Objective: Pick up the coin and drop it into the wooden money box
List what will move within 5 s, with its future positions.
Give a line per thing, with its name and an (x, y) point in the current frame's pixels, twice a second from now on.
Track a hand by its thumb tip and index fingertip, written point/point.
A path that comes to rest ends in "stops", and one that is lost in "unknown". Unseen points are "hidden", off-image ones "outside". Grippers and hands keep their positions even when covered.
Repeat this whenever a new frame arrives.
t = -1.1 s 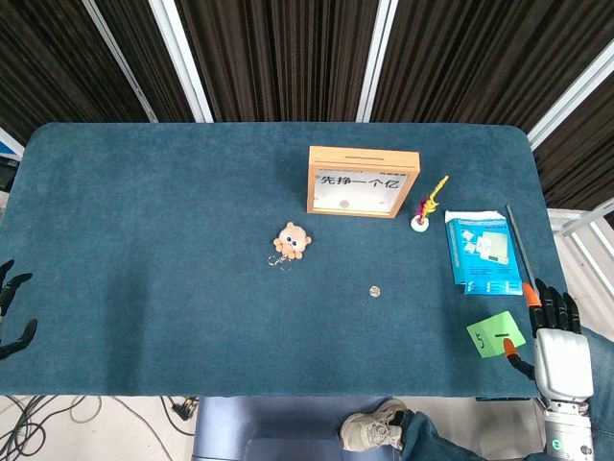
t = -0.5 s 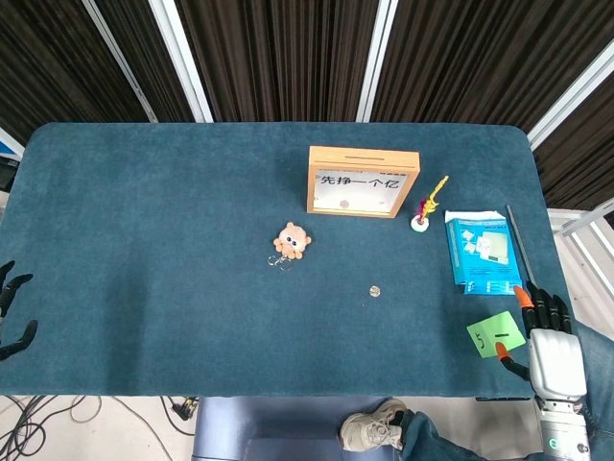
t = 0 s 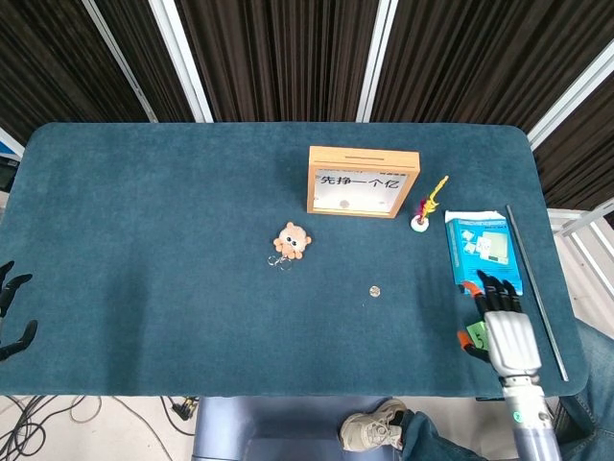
small silver coin: (375, 291) (375, 291) (375, 291) (375, 291) (375, 291) (375, 291) (374, 293) (372, 296) (371, 294) (386, 255) (387, 190)
right robot hand: (460, 333)/(463, 283) (425, 307)/(426, 279) (401, 308)/(398, 282) (386, 309)/(384, 285) (380, 310)/(375, 290) (379, 310)/(374, 291) (376, 306)/(374, 292) (372, 300)/(373, 294) (371, 296)/(372, 293) (386, 257)/(387, 254) (387, 193)/(387, 188)

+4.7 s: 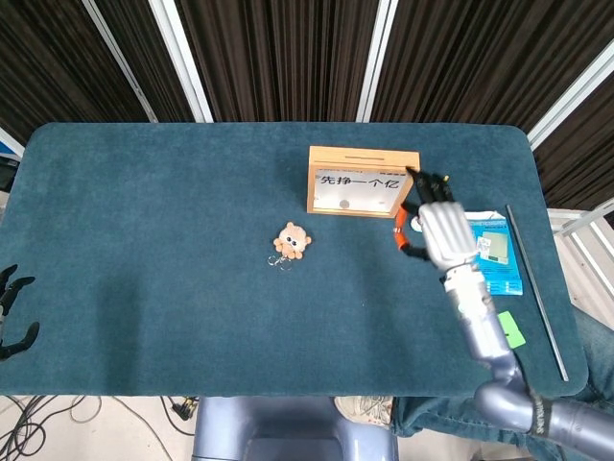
small silver coin: (397, 230) (380, 163) (374, 134) (366, 141) (366, 147) (369, 153) (372, 153) (374, 154) (373, 154) (364, 191) (360, 204)
right robot hand: (397, 232)/(397, 229) (380, 166)/(381, 161) (375, 135)/(376, 132) (367, 144)/(368, 139) (366, 149)/(367, 145) (370, 155)/(371, 150) (373, 156)/(374, 151) (375, 157)/(376, 152) (374, 157)/(374, 152) (374, 158)/(372, 153) (375, 155)/(371, 148)

